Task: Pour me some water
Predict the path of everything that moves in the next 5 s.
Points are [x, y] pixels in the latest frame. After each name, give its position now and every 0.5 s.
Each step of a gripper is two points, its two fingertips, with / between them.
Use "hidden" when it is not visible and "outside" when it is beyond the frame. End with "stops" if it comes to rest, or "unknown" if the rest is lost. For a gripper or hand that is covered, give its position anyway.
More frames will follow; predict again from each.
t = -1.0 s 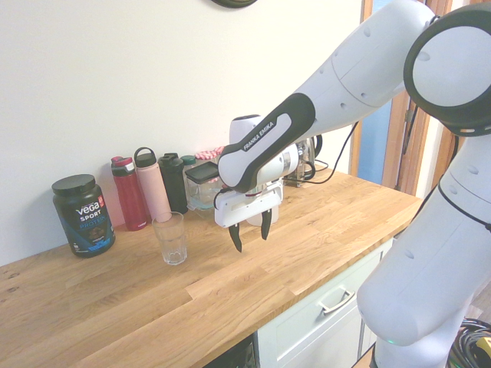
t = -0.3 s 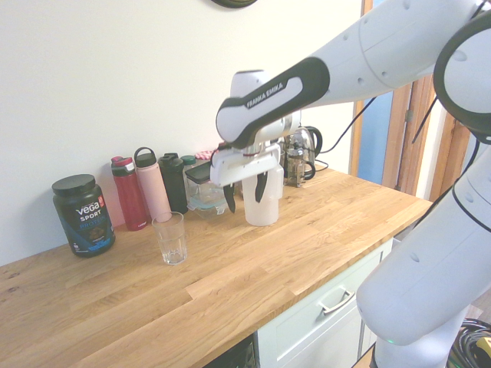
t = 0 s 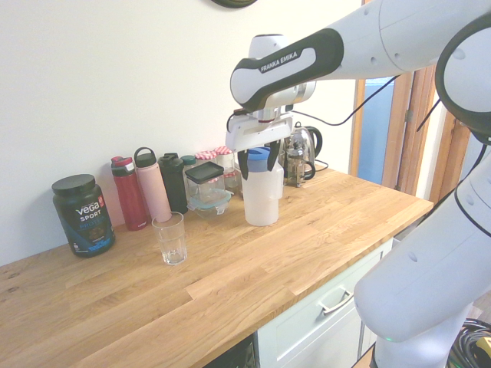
translucent pitcher with blue lid: [261, 187] [261, 187] [261, 187] [261, 187] [261, 187] [260, 186] [244, 179] [213, 189] [213, 201] [213, 212] [214, 210]
robot gripper: [246, 180]/[270, 171] [267, 172]/[291, 164] [263, 183]/[286, 174] [266, 184]/[285, 176] [269, 183]/[280, 178] [271, 182]/[275, 179] [257, 170]/[262, 167] [228, 173]/[234, 170] [225, 183]/[231, 180] [223, 192]/[229, 189] [223, 191]/[229, 187]

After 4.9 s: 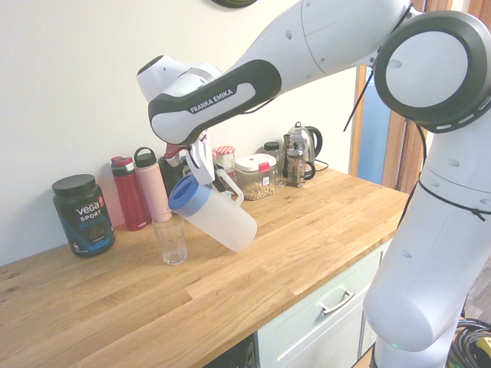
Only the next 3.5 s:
translucent pitcher with blue lid: [213, 211] [216, 209] [217, 209] [229, 194] [240, 178] [250, 170] [256, 176] [262, 182]
robot gripper: [223, 192]/[229, 188] [224, 189]/[229, 185] [224, 189]/[229, 185] [239, 176]/[244, 173] [254, 164]/[259, 161] [265, 158]/[271, 156] [270, 167]/[274, 164] [274, 175]/[278, 173]

